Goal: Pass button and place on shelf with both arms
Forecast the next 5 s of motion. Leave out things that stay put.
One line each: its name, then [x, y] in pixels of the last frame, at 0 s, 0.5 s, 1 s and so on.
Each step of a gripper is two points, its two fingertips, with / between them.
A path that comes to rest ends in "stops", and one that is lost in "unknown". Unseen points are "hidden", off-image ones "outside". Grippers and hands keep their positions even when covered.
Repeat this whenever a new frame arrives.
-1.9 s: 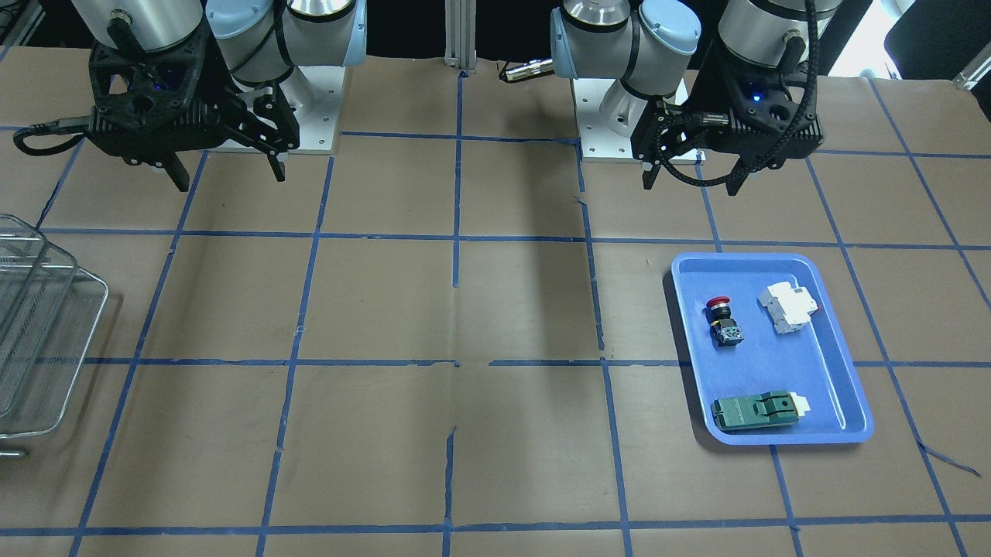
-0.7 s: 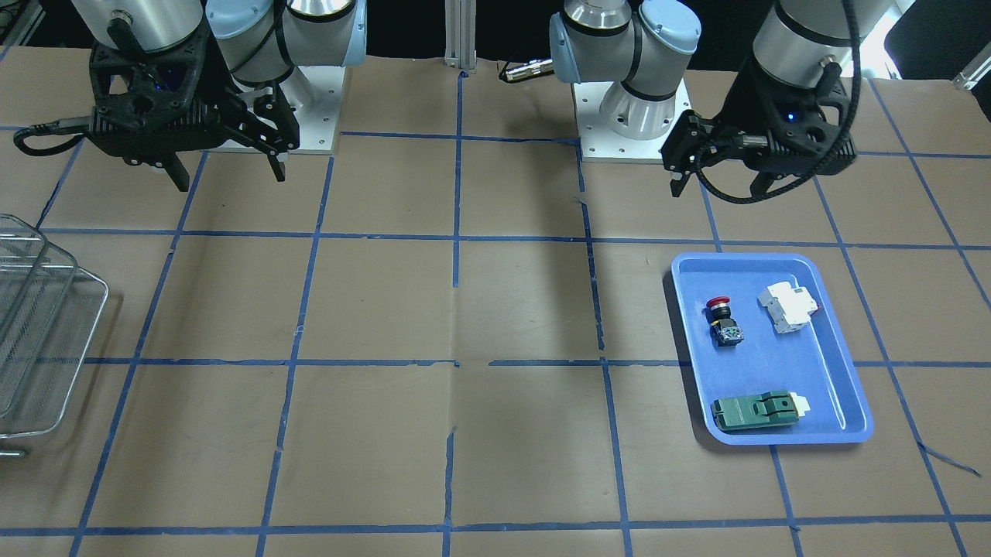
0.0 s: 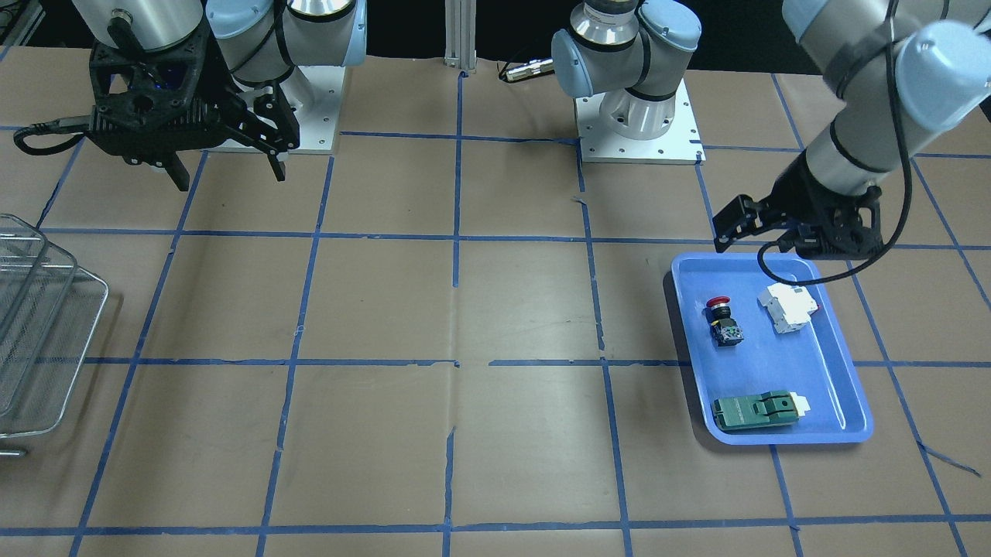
red-capped black push button: [723, 322] [723, 322] [723, 322] [723, 322] [722, 321] [714, 313] [705, 305] [605, 266] [477, 202] [438, 172] [412, 150]
robot's left gripper: [777, 246]/[718, 246] [756, 297]/[705, 295] [749, 304]/[700, 303] [742, 308]/[697, 309] [732, 309]/[701, 310] [728, 311]/[711, 311] [709, 294]/[693, 293] [608, 254]/[597, 249] [454, 179]/[447, 167] [407, 143]/[405, 128] [407, 139]/[406, 123]

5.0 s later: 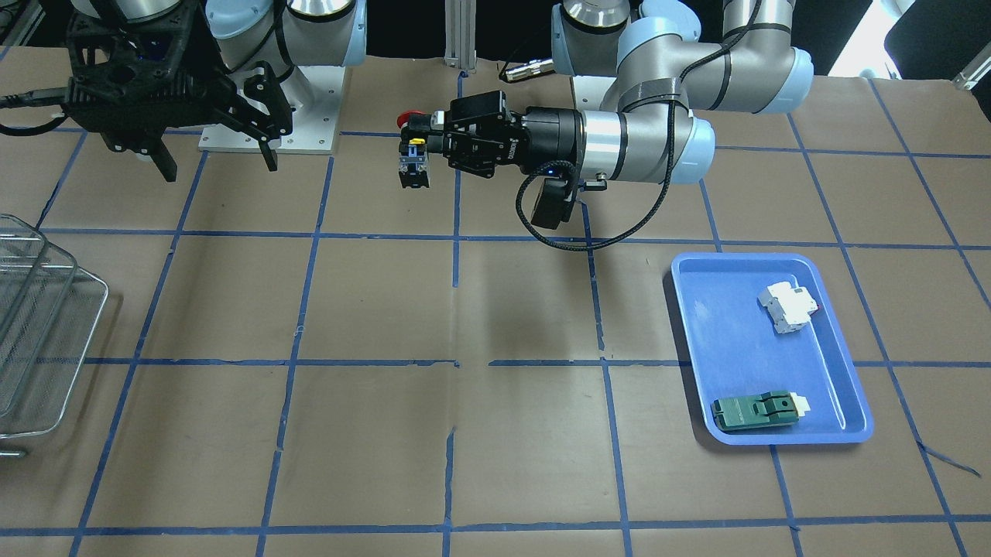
red-capped black push button: [412, 150] [412, 148] [413, 146] [413, 145] [413, 145] [413, 145] [413, 145] [413, 145] [413, 145] [413, 145] [336, 158]
robot's left gripper: [407, 139]/[406, 124] [407, 137]/[406, 121] [407, 136]/[406, 120] [407, 135]/[406, 119] [407, 135]/[406, 119] [407, 135]/[406, 119] [407, 135]/[406, 119] [407, 135]/[406, 119] [407, 135]/[406, 119] [408, 139]/[406, 123] [427, 156]/[426, 115]
robot's right gripper: [269, 166]/[178, 175] [266, 174]/[174, 182] [254, 196]/[180, 212] [275, 184]/[249, 218] [330, 183]/[321, 218] [382, 179]/[374, 211] [406, 173]/[397, 203] [429, 146]/[416, 178] [436, 151]/[426, 172] [435, 157]/[428, 172] [427, 159]/[419, 174]

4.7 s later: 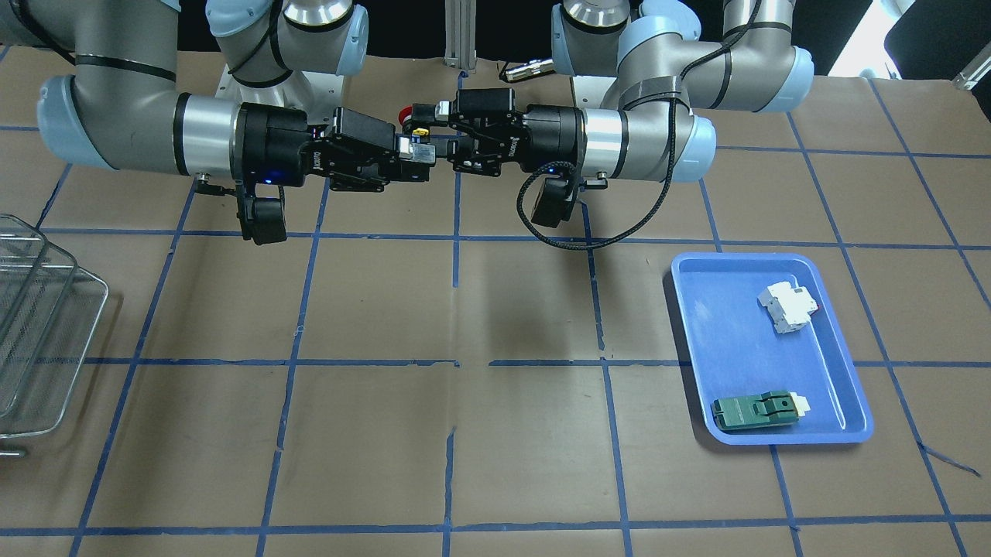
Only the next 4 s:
red-capped black push button: [413, 145] [289, 165] [165, 185] hidden hidden hidden hidden hidden hidden
robot's left gripper: [412, 144]/[409, 115] [453, 173]/[455, 136] [537, 244]/[527, 224] [599, 270]/[559, 264] [688, 241]/[626, 247] [734, 204]/[661, 211] [731, 206]/[656, 207] stops
robot's right gripper: [435, 157]/[428, 172] [398, 168]/[389, 182] [219, 205]/[200, 213] [8, 245]/outside outside outside outside [31, 262]/outside [215, 240]/[129, 226]

